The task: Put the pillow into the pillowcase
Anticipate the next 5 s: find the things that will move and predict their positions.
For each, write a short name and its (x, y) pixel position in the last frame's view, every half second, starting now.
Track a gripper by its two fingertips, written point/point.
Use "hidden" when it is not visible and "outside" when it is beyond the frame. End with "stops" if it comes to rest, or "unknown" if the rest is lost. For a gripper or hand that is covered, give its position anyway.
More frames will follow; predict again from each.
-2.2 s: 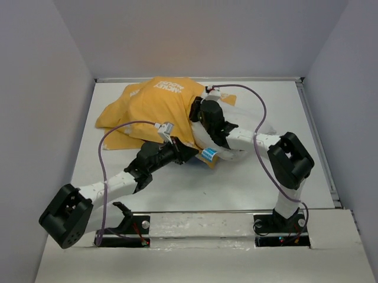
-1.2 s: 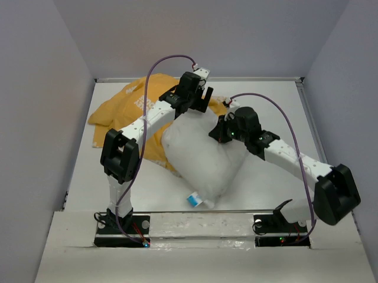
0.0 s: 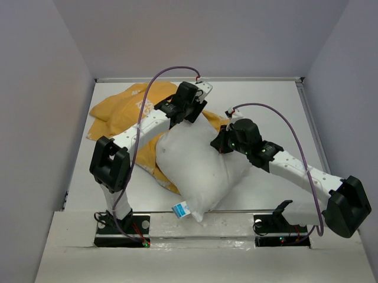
white pillow: (198, 162) (198, 162) (198, 162) (199, 161) (202, 161) (205, 162) (206, 162) (206, 162) (202, 162) (193, 155) (194, 156)
yellow and blue Mickey Mouse pillowcase: (142, 125) (142, 125) (141, 124) (143, 121) (148, 121) (150, 124) (150, 124) (150, 124) (147, 123) (140, 116) (141, 116)
robot's left gripper: (186, 108)/(195, 115) (193, 111)/(193, 111) (196, 102)/(196, 102) (194, 107)/(194, 107) (192, 105)/(192, 105) (191, 104)/(194, 105) (195, 104)/(199, 105) (197, 105)/(201, 106) (203, 105)/(203, 105) (218, 107)/(218, 107) (167, 114)/(183, 120)
robot's right gripper: (211, 142)/(211, 142) (211, 142)/(211, 142) (192, 134)/(206, 127) (188, 125)/(188, 125) (196, 124)/(196, 124) (200, 127)/(200, 127) (201, 128)/(201, 128) (201, 127)/(201, 127) (198, 127)/(198, 127) (183, 110)/(183, 110) (192, 124)/(192, 124)

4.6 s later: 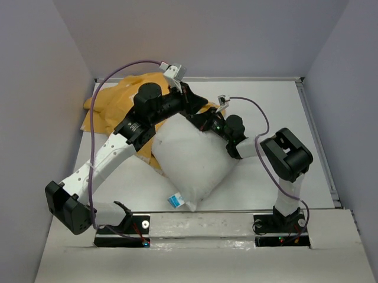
white pillow: (190, 152) (195, 157) (195, 157) (195, 157) (186, 143) (172, 121) (200, 140) (206, 137) (214, 137) (209, 138) (204, 134)
yellow and blue Mickey Mouse pillowcase: (137, 113) (143, 117) (143, 117) (143, 117) (142, 102) (142, 80) (174, 97) (179, 104) stops
robot's left gripper: (205, 99)/(206, 100) (168, 117)/(183, 124) (174, 113)/(186, 120) (182, 105)/(182, 106) (193, 106)/(193, 106) (230, 126)/(230, 126) (221, 121)/(221, 121) (233, 136)/(233, 136) (184, 136)/(200, 139) (161, 158)/(174, 153) (180, 148)/(180, 148)
robot's right gripper: (186, 117)/(186, 117) (192, 124)/(192, 124) (192, 124)/(192, 124) (193, 125)/(193, 125) (184, 119)/(184, 119) (191, 99)/(191, 99) (208, 111)/(208, 111) (213, 113)/(213, 113) (222, 105)/(231, 111) (195, 145)/(211, 140) (189, 140)/(190, 139)

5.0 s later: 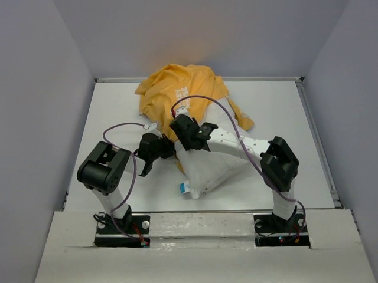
white pillow: (204, 136) (200, 118) (181, 124) (180, 130) (171, 161) (163, 174) (164, 171) (165, 170) (216, 142) (172, 166) (167, 167)
yellow and blue Mickey Mouse pillowcase: (183, 103) (155, 114) (135, 118) (131, 122) (127, 132) (123, 132) (126, 134) (127, 136) (182, 107) (153, 114) (151, 115)
robot's left gripper: (180, 147)/(180, 147) (188, 150)/(188, 150) (177, 148)/(177, 148) (165, 155)/(176, 153) (171, 96)/(191, 97) (184, 127)/(184, 127) (202, 108)/(217, 114) (130, 116)/(149, 112) (161, 120)/(177, 121) (168, 148)/(186, 151) (169, 152)/(181, 153)
robot's right gripper: (188, 142)/(195, 138) (207, 97)/(207, 97) (181, 116)/(187, 116) (222, 98)/(237, 98) (209, 151)/(209, 151) (195, 172)/(195, 172) (195, 156)/(208, 152) (164, 132)/(168, 127) (211, 108)/(211, 108) (177, 125)/(187, 128) (204, 113)/(211, 111)

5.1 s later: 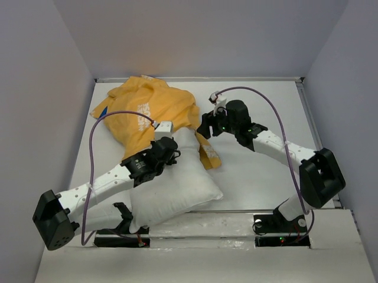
white pillow: (167, 166) (166, 165) (167, 161) (165, 149) (155, 131) (160, 126) (181, 128) (192, 134) (189, 136) (189, 127) (184, 126)
yellow and blue Mickey Mouse pillowcase: (151, 115) (150, 114) (150, 114) (157, 112) (181, 107) (195, 112) (222, 119) (223, 115) (216, 109) (180, 93) (180, 88)
robot's left gripper: (169, 151)/(173, 152) (170, 151)/(170, 151) (173, 145)/(192, 147) (173, 128)/(173, 128) (163, 121)/(163, 121) (164, 118)/(164, 118) (187, 123)/(187, 123) (144, 118)/(161, 113) (149, 142)/(149, 142) (170, 146)/(178, 144) (125, 132)/(138, 123)
robot's right gripper: (196, 130)/(205, 124) (183, 128)/(191, 120) (185, 118)/(185, 118) (192, 134)/(192, 134) (187, 157)/(187, 157) (163, 155)/(163, 155) (198, 148)/(201, 146) (215, 130)/(226, 126) (207, 117)/(215, 118) (207, 100)/(221, 101) (192, 150)/(208, 142)

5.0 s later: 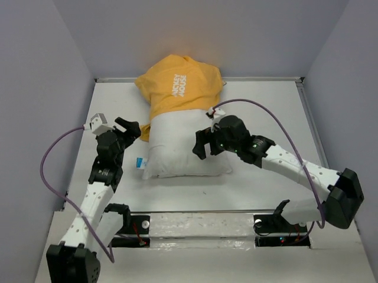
white pillow: (184, 126) (189, 124) (194, 121) (190, 122) (164, 135) (161, 136) (160, 135) (162, 136) (167, 139) (168, 140) (170, 147)
yellow and blue Mickey Mouse pillowcase: (180, 88) (181, 87) (181, 86) (180, 88) (167, 96) (165, 96) (165, 96) (169, 98) (175, 102) (177, 102) (182, 105)
robot's left gripper: (125, 132)/(138, 123) (134, 139)/(147, 131) (151, 135)/(164, 130) (158, 128)/(158, 128) (130, 123)/(130, 123) (131, 123)/(131, 123) (130, 124)/(130, 124) (132, 125)/(132, 125) (135, 125)/(135, 125) (136, 123)/(136, 123) (139, 125)/(139, 125)
robot's right gripper: (192, 150)/(208, 142) (221, 130)/(221, 130) (214, 134)/(214, 134) (207, 139)/(207, 139) (180, 143)/(191, 134) (209, 141)/(213, 140) (187, 142)/(195, 138) (216, 127)/(216, 127) (218, 136)/(230, 137) (204, 138)/(217, 134) (209, 141)/(209, 141)

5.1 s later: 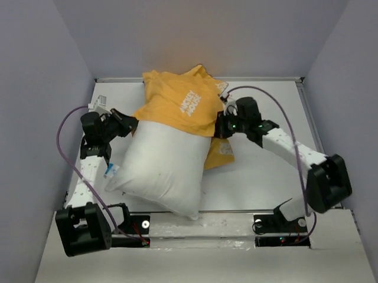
white pillow: (170, 149) (183, 126) (196, 113) (197, 97) (195, 93) (192, 95) (188, 78) (183, 62) (190, 48) (198, 53) (197, 77)
yellow and blue Mickey Mouse pillowcase: (183, 106) (177, 102) (171, 102) (184, 68) (186, 74) (182, 103) (185, 112) (188, 121) (182, 116) (186, 120) (198, 136)
robot's left gripper: (140, 118)/(140, 118) (138, 105)/(138, 105) (148, 97)/(148, 97) (142, 50)/(142, 50) (139, 69)/(139, 69) (141, 81)/(141, 81) (127, 69)/(127, 69) (117, 57)/(117, 57) (104, 44)/(104, 44) (104, 18)/(104, 18) (140, 62)/(140, 62)
robot's right gripper: (207, 134)/(207, 134) (212, 102)/(212, 102) (206, 101)/(206, 101) (223, 54)/(223, 54) (222, 80)/(222, 80) (209, 105)/(209, 105) (209, 89)/(209, 89) (230, 53)/(230, 53) (246, 49)/(246, 49) (289, 28)/(289, 28) (254, 60)/(254, 60)

